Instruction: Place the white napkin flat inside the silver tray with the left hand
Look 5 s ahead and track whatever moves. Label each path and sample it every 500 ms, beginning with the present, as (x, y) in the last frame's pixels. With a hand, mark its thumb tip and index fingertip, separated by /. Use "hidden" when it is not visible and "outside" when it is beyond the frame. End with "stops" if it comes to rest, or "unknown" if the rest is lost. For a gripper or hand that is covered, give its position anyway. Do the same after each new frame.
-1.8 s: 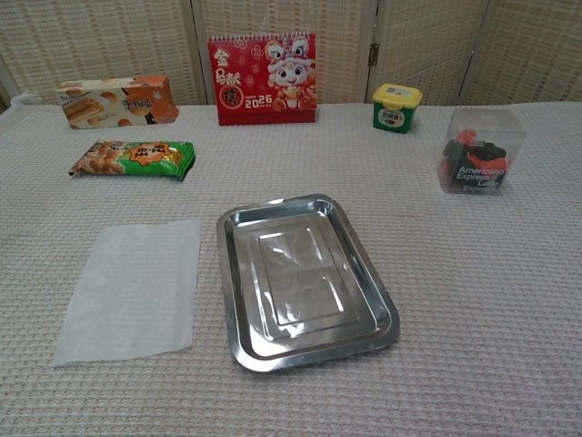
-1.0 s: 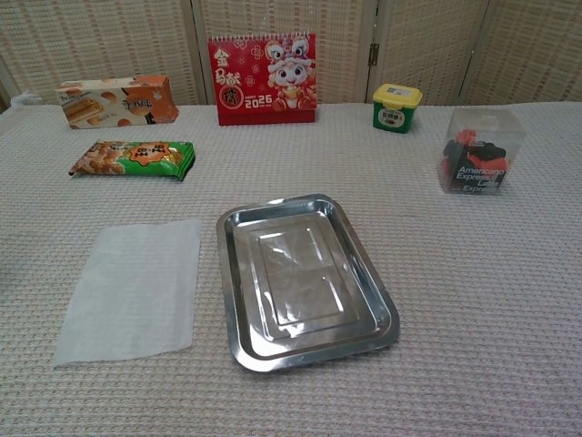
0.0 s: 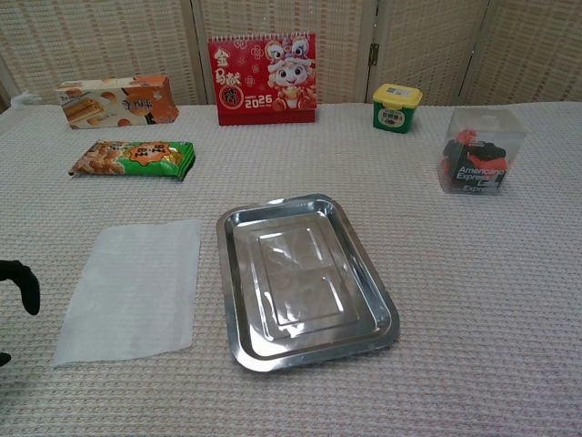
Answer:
white napkin: (135, 289) (135, 289) (135, 289) (135, 287) (137, 282) (134, 257) (139, 221) (167, 195) (244, 195) (288, 214) (287, 262)
left robot hand: (9, 357)/(34, 312) (42, 371)/(65, 329) (71, 374)/(91, 332) (76, 364)/(92, 336) (82, 341)/(92, 326) (72, 284)/(80, 274) (96, 215)/(103, 205) (158, 164)/(166, 155) (240, 161)/(248, 153) (271, 201)/(278, 192) (266, 283)/(273, 273)

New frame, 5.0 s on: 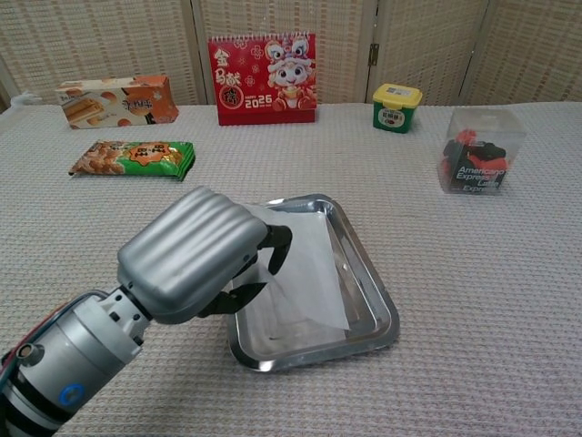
white napkin: (287, 262) (288, 273) (286, 275) (286, 272) (291, 276) (294, 278) (294, 279) (294, 279) (299, 281) stops
left robot hand: (266, 283)/(273, 273) (252, 327)/(287, 278) (245, 342)/(293, 242) (250, 322)/(304, 210) (260, 326)/(325, 216) (239, 337)/(306, 240) (199, 332)/(251, 274) (194, 341)/(246, 292) (210, 355)/(265, 303) (215, 353)/(270, 301) (216, 344)/(270, 297)

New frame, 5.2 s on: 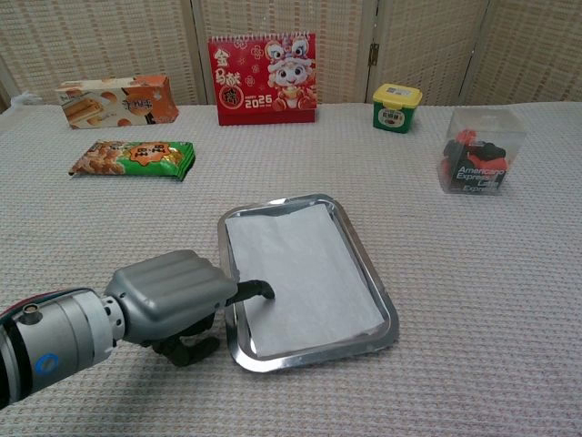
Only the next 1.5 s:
left robot hand: (218, 341)/(272, 298) (219, 336)/(281, 273) (143, 260)/(197, 181) outside

